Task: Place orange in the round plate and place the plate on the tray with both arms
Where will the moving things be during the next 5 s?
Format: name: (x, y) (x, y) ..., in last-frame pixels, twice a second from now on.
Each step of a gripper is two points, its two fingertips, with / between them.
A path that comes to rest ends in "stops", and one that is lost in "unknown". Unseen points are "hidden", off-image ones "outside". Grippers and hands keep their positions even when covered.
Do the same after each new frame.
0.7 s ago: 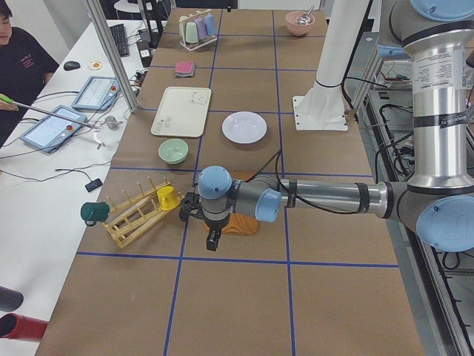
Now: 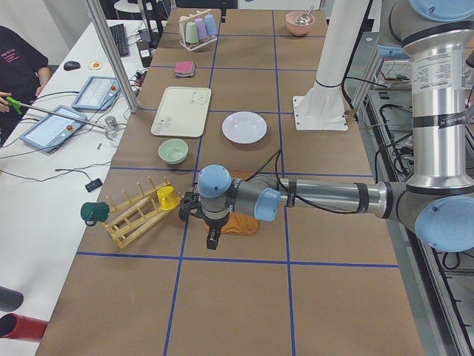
orange: hidden hidden (223, 192) (223, 192) (223, 192) (222, 190) (222, 188) (225, 174) (231, 153) (237, 132) (244, 125)
left gripper: (211, 249)/(213, 243) (214, 233)/(215, 228) (216, 219)/(217, 213) (220, 208)/(220, 201) (223, 197)/(223, 189) (222, 196)/(222, 187) (222, 195)/(222, 185) (226, 181)/(226, 171) (233, 160)/(232, 150) (240, 138)/(238, 129) (241, 133)/(240, 124)
right gripper: (223, 22)/(224, 20) (234, 49)/(233, 46) (244, 70)/(241, 66) (249, 77)/(247, 72) (255, 84)/(252, 78) (255, 85)/(253, 79) (255, 85)/(253, 79) (251, 86)/(249, 80) (246, 88)/(244, 83) (240, 90)/(238, 86) (244, 96)/(242, 92)

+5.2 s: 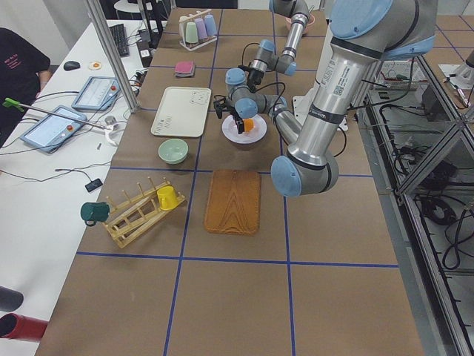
orange: (247, 125) (252, 129) (250, 129) (247, 130) (245, 131) (227, 126) (210, 121) (193, 115) (176, 110) stops
white round plate: (244, 128) (244, 128) (244, 128) (243, 129) (242, 130) (230, 123) (215, 118) (200, 113) (184, 109) stops
left gripper: (241, 133)/(240, 125) (238, 131)/(237, 124) (233, 131)/(232, 123) (230, 132)/(230, 124) (228, 133)/(228, 125) (219, 141)/(219, 134) (213, 150)/(214, 143) (209, 158)/(210, 152) (204, 167)/(206, 160) stops
right gripper: (247, 99)/(244, 95) (252, 103)/(249, 99) (254, 105)/(251, 102) (252, 105)/(249, 102) (251, 105)/(248, 102) (241, 101)/(238, 97) (228, 98)/(226, 95) (215, 96)/(213, 92) (201, 94)/(200, 90) (200, 92)/(197, 88) (207, 83)/(205, 79)

